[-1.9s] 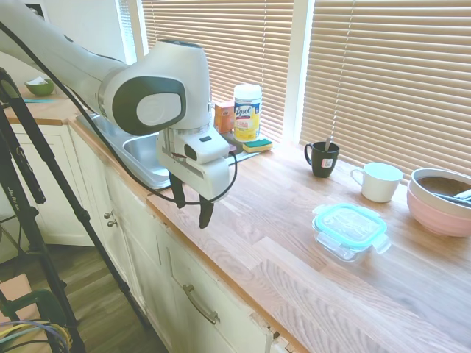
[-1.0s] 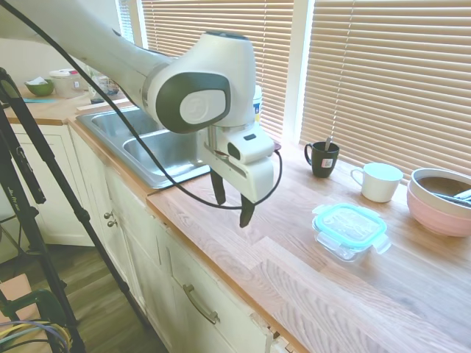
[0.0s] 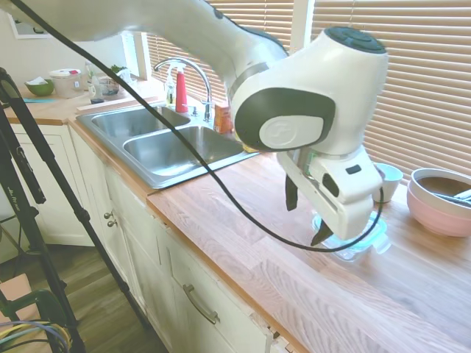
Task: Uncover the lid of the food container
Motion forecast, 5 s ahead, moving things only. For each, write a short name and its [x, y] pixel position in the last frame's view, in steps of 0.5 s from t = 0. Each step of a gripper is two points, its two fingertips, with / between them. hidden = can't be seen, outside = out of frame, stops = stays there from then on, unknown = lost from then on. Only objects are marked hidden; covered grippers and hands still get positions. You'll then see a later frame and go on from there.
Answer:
robot gripper: [290, 210]/[312, 245] [313, 208]/[332, 248] [341, 220]/[358, 266] [357, 221]/[369, 265] [365, 220]/[376, 263] [373, 219]/[382, 261] [379, 218]/[387, 259] [376, 219]/[384, 261] [370, 222]/[378, 263] [369, 227]/[376, 262] [372, 232]/[377, 252]

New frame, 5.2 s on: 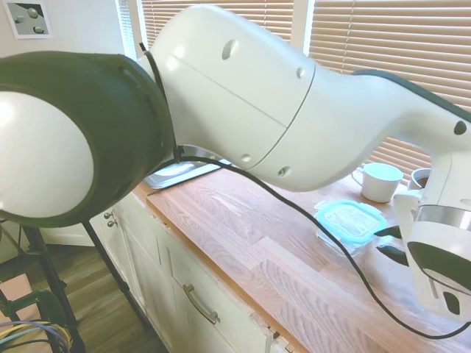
clear lid with turquoise rim: [351, 221] [350, 219] [354, 210] [352, 196] [341, 187] [318, 175] [293, 181] [274, 194] [254, 207] [249, 209] [250, 211]
robot gripper: [374, 234]/[377, 247] [378, 232]/[380, 239] [383, 212]/[384, 218] [377, 182]/[378, 187] [355, 165]/[358, 170] [326, 148]/[330, 153] [293, 151]/[297, 155] [262, 173]/[266, 177] [232, 195]/[236, 198] [223, 200]/[227, 203] [222, 194]/[231, 199]

